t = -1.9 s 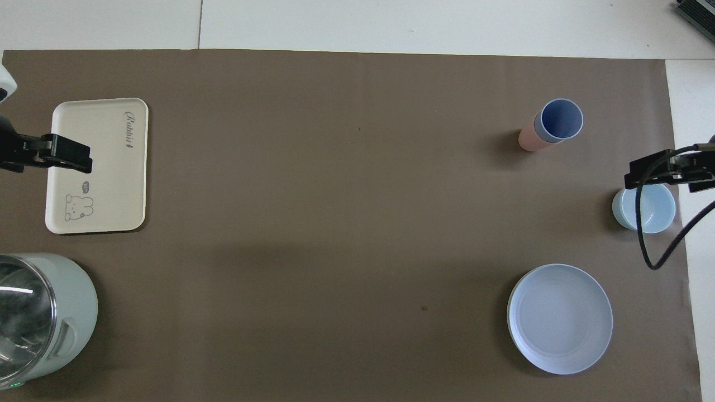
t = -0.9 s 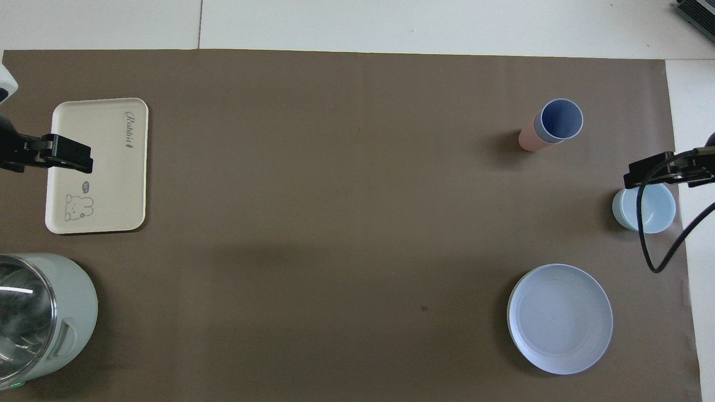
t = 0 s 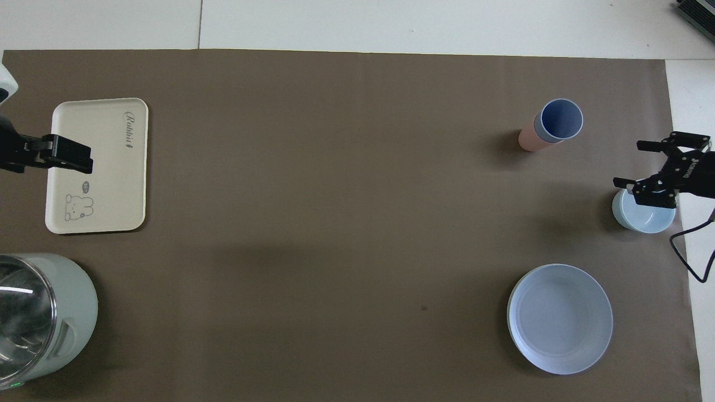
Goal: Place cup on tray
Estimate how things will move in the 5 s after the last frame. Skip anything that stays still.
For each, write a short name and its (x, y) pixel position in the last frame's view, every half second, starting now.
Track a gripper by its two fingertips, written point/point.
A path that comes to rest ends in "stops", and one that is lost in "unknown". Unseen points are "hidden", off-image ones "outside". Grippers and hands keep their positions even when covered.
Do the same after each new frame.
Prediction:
blue cup: (549, 126) (549, 126) (549, 126) (549, 126) (550, 124) (549, 123) (546, 124) (545, 121) (551, 109) (550, 100) (509, 129)
pink cup: (543, 131) (543, 131) (543, 131) (543, 130) (544, 129) (542, 128) (539, 128) (540, 126) (547, 113) (549, 106) (514, 136)
robot's left gripper: (85, 166)/(21, 165) (85, 166)/(21, 166) (87, 166)/(23, 165) (88, 166)/(24, 165) (88, 166)/(24, 165) (88, 166)/(24, 165) (88, 166)/(23, 165) (87, 166)/(23, 165) (87, 164)/(23, 164) (125, 154)/(77, 158) (242, 119)/(211, 137)
robot's right gripper: (635, 146)/(613, 179) (598, 136)/(577, 167) (578, 129)/(558, 159) (566, 117)/(545, 146) (565, 115)/(543, 144) (558, 113)/(536, 141) (550, 114)/(529, 142) (542, 113)/(522, 139) (546, 102)/(525, 126) (554, 95)/(529, 122) (522, 127)/(496, 160)

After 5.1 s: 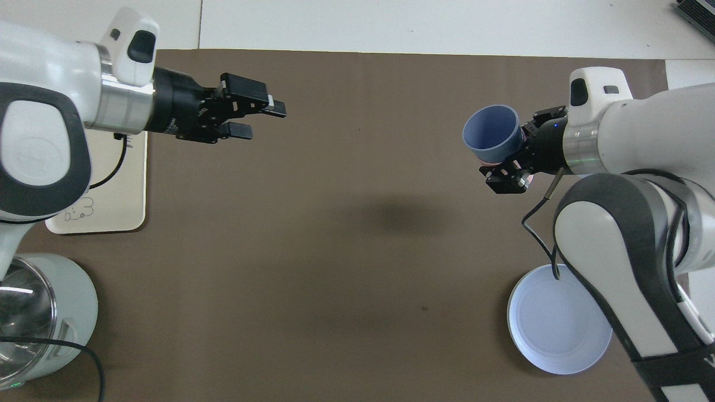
blue cup: (498, 137) (459, 170) (457, 174) (458, 174) (460, 172) (438, 152) (363, 103) (193, 60) (70, 90) (71, 122) (72, 135)
pink cup: (505, 144) (471, 182) (473, 185) (473, 185) (473, 185) (473, 184) (470, 181) (491, 154) (543, 121) (542, 118) (547, 123)
robot's left gripper: (274, 110)/(243, 131) (371, 102)/(340, 129) (420, 141)/(389, 160) (447, 167)/(418, 181) (435, 173)/(429, 176) (429, 164)/(426, 165) (336, 102)/(333, 104) (160, 60)/(157, 62) (41, 91)/(38, 92) (50, 121)/(47, 122) (51, 136)/(48, 137)
robot's right gripper: (512, 135)/(486, 169) (471, 161)/(448, 200) (472, 163)/(450, 202) (473, 163)/(450, 202) (476, 162)/(453, 201) (475, 159)/(452, 198) (473, 160)/(450, 199) (497, 133)/(471, 170) (544, 106)/(523, 140) (542, 100)/(523, 132) (546, 108)/(530, 139)

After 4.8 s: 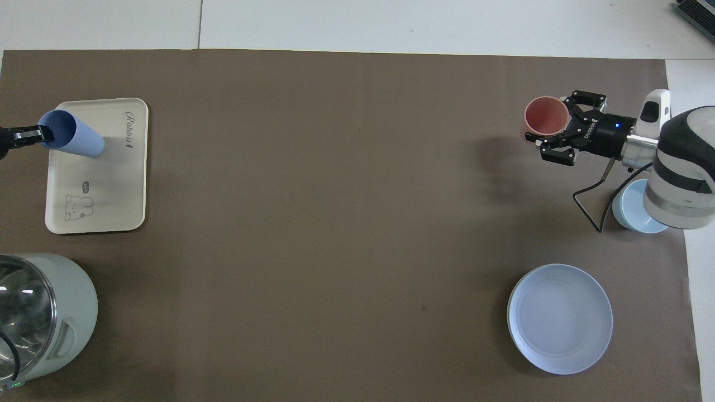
robot's left gripper: (48, 134)/(45, 135) (57, 133)/(38, 137) (55, 108)/(10, 114) (124, 122)/(67, 125) (105, 174)/(44, 178) (85, 177)/(23, 180) (83, 183)/(19, 186) (88, 181)/(26, 184) (97, 183)/(37, 187) (97, 179)/(39, 182) (97, 162)/(37, 165)
robot's right gripper: (543, 103)/(525, 134) (551, 112)/(535, 142) (551, 112)/(535, 141) (550, 111)/(532, 138) (548, 113)/(530, 140) (552, 111)/(532, 143) (554, 107)/(535, 140) (577, 90)/(556, 129) (619, 100)/(596, 142) (600, 118)/(565, 153) (637, 144)/(584, 157)

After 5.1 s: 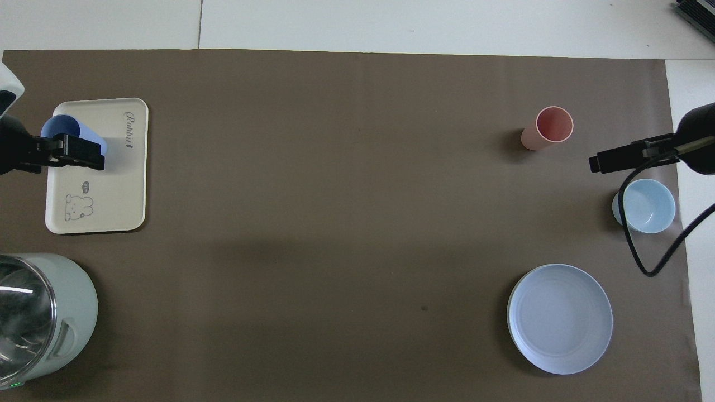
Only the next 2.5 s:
robot's left gripper: (98, 162)/(38, 166) (96, 169)/(35, 172) (92, 175)/(31, 178) stops
robot's right gripper: (652, 156)/(597, 166) (689, 191)/(630, 193) (698, 189)/(637, 192) outside/(651, 188) stops

